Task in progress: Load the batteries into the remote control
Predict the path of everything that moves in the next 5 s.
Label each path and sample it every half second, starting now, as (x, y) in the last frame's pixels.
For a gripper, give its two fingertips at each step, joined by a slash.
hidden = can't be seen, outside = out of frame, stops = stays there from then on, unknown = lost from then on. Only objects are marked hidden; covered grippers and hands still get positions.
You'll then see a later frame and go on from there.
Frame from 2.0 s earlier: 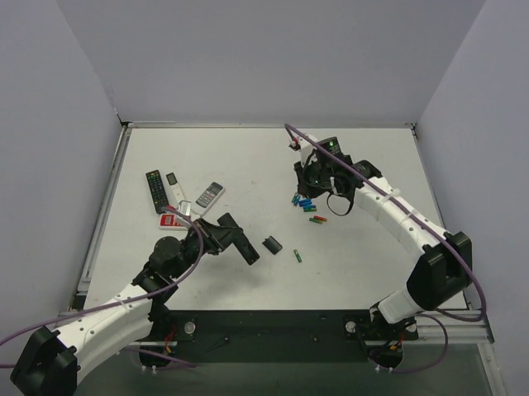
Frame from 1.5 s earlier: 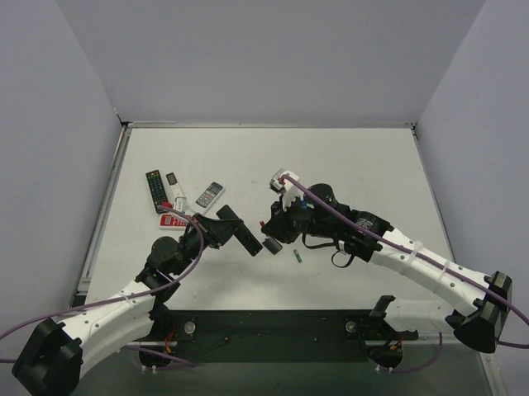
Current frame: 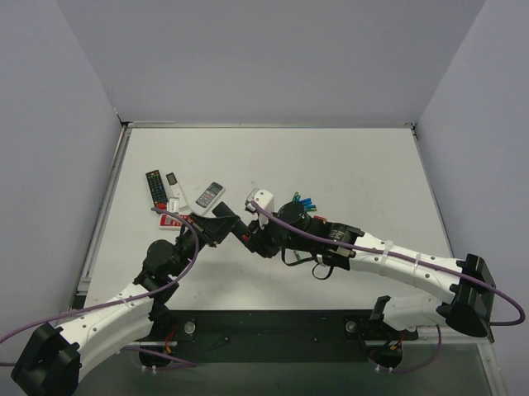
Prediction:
black remote with open battery compartment: (235, 227) (234, 228) (233, 229) (236, 230) (243, 235) (247, 239) (248, 239) (248, 238) (248, 239) (248, 238) (245, 236)
red-orange battery: (247, 238) (246, 239) (246, 240) (249, 243) (252, 249) (255, 254) stops
robot's left gripper: (237, 216)/(238, 215) (236, 216)/(237, 216) (236, 217)/(236, 216) (238, 219)/(239, 219) (247, 225)/(247, 225) (251, 227)/(252, 227) (252, 228)/(252, 228) (252, 228)/(253, 227) (252, 227)/(253, 227) (253, 227)/(253, 227) (248, 226)/(248, 225)
robot's right gripper: (245, 244)/(248, 240) (244, 246)/(249, 239) (243, 250)/(252, 238) (250, 249)/(259, 229) (259, 252)/(258, 235) (255, 256)/(252, 242) (255, 255)/(252, 243) (254, 255)/(252, 244) (252, 254)/(250, 248) (250, 254)/(248, 249) (248, 250)/(247, 247)

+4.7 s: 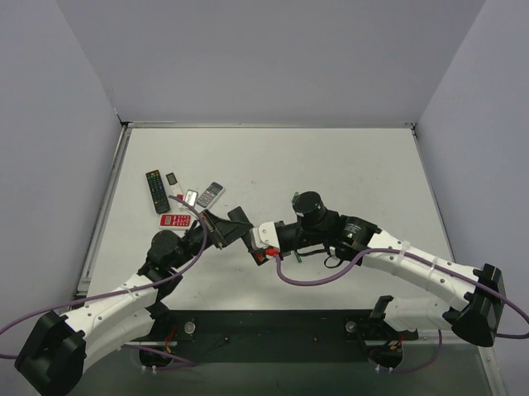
black remote with open battery compartment: (248, 236) (243, 235) (243, 235) (240, 231) (236, 225) (234, 224) (232, 225) (230, 226) (229, 227) (229, 229) (229, 232)
red-orange battery: (255, 252) (255, 253) (255, 253) (252, 246) (250, 239) (248, 237) (246, 237) hidden hidden hidden hidden
robot's left gripper: (252, 224)/(252, 224) (244, 223)/(245, 223) (244, 223)/(244, 222) (243, 220)/(243, 220) (238, 211)/(237, 211) (235, 215)/(236, 214) (231, 215)/(232, 214) (229, 218)/(230, 216) (229, 218)/(230, 216) stops
robot's right gripper: (248, 251)/(247, 247) (248, 246)/(248, 243) (246, 247)/(246, 243) (240, 261)/(241, 258) (246, 269)/(246, 266) (259, 266)/(261, 252) (250, 241)/(257, 225) (243, 243)/(251, 228) (242, 244)/(248, 233) (242, 244)/(248, 234) (239, 250)/(248, 235)

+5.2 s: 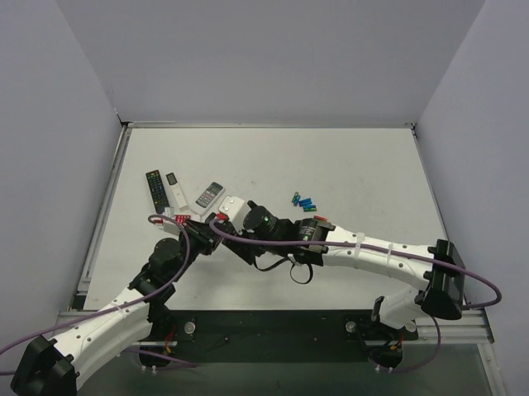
black remote with open battery compartment: (230, 234) (232, 238) (236, 236) (238, 232) (238, 230) (239, 229) (237, 229) (234, 233) (231, 243) (228, 246) (228, 246)
red-orange battery: hidden (245, 250) (248, 249) (251, 247) (251, 245) (251, 243) (250, 244) (247, 247) (242, 257) stops
robot's left gripper: (229, 224)/(229, 222) (230, 229)/(231, 228) (236, 226)/(237, 226) (239, 219)/(240, 220) (240, 218)/(240, 219) (240, 217)/(240, 217) (241, 217)/(242, 217) (234, 221)/(235, 221) (231, 233)/(232, 232) (228, 236)/(229, 235) (228, 236)/(229, 236)
robot's right gripper: (238, 247)/(251, 227) (264, 220)/(281, 205) (261, 247)/(269, 236) (259, 249)/(268, 239) (257, 248)/(261, 240) (256, 250)/(259, 245) (256, 251)/(257, 249) (272, 236)/(282, 226) (314, 210)/(327, 209) (316, 208)/(324, 206) (314, 215)/(322, 213)

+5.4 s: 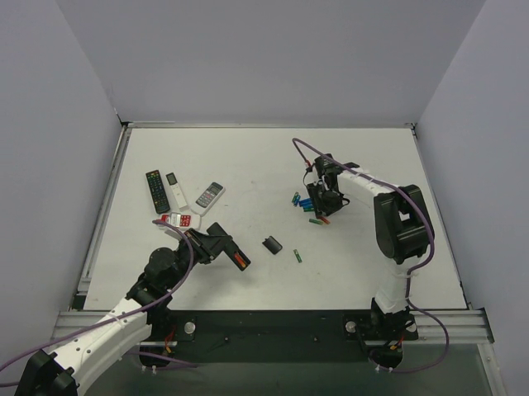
red-orange battery: (324, 219) (323, 231) (319, 244) (313, 244) (309, 241) hidden hidden (302, 242) (302, 242) (303, 242) (306, 243)
robot's right gripper: (318, 217)/(326, 215) (332, 220)/(334, 219) (328, 241)/(330, 241) (305, 236)/(307, 235) (303, 238)/(311, 235) (307, 245)/(313, 243) (301, 247)/(304, 247) (295, 235)/(310, 232) (297, 232)/(309, 226) (303, 234)/(312, 228) (310, 235)/(319, 231)

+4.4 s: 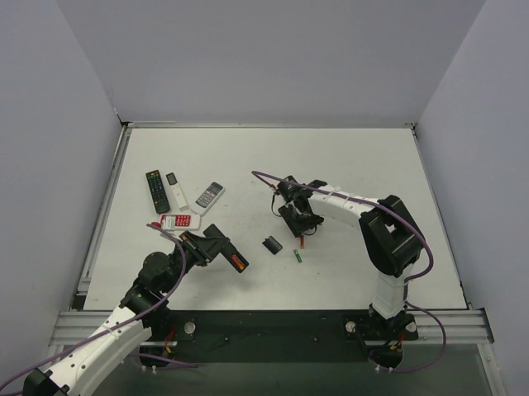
black remote with open battery compartment: (226, 248) (226, 248) (227, 249) (227, 250) (226, 250) (226, 251) (226, 251) (227, 251) (228, 242) (229, 238) (228, 236)
red-orange battery: (237, 262) (237, 262) (238, 263) (238, 264) (237, 264) (237, 265) (237, 265) (237, 265) (241, 256) (241, 251) (241, 249)
red-orange battery: (302, 242) (305, 242) (308, 244) (309, 245) (306, 246) (302, 244) (298, 240) (298, 237) (276, 234) (252, 241) (248, 247)
robot's left gripper: (225, 238)/(227, 238) (225, 238)/(227, 238) (226, 239)/(227, 239) (227, 240)/(228, 240) (226, 240)/(227, 240) (226, 241)/(227, 240) (226, 240)/(227, 240) (226, 241)/(228, 240) (227, 233)/(229, 232) (227, 228)/(228, 227) (227, 226)/(228, 225)
robot's right gripper: (300, 234)/(310, 228) (307, 235)/(316, 230) (311, 238)/(321, 233) (312, 246)/(318, 232) (311, 249)/(313, 235) (308, 245)/(310, 238) (304, 243)/(304, 241) (303, 242)/(305, 241) (283, 241)/(285, 239) (256, 248)/(258, 246) (255, 256)/(257, 254)

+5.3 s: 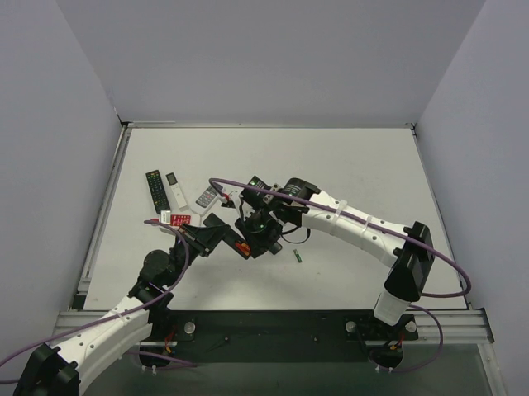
black remote with open battery compartment: (227, 236) (228, 236) (228, 236) (230, 237) (231, 239) (232, 240) (233, 241) (239, 243) (246, 244) stops
red-orange battery: (241, 248) (241, 249) (241, 249) (243, 251) (244, 252) (245, 253) (245, 255) (249, 258) (254, 261) stops
red-orange battery: (246, 247) (246, 247) (246, 247) (246, 248) (246, 249) (248, 251) (249, 252) (253, 256) (259, 260) stops
robot's left gripper: (227, 226)/(228, 225) (228, 226)/(229, 225) (229, 226)/(229, 225) (230, 227)/(231, 226) (231, 227)/(231, 227) (227, 224)/(227, 224) (230, 228)/(231, 227) (242, 233)/(243, 232) (249, 234)/(249, 233) stops
robot's right gripper: (254, 256)/(256, 254) (254, 256)/(256, 254) (253, 256)/(256, 254) (252, 256)/(255, 254) (252, 258)/(256, 255) (250, 259)/(258, 252) (267, 256)/(273, 232) (265, 267)/(261, 247) (261, 267)/(257, 253) stops

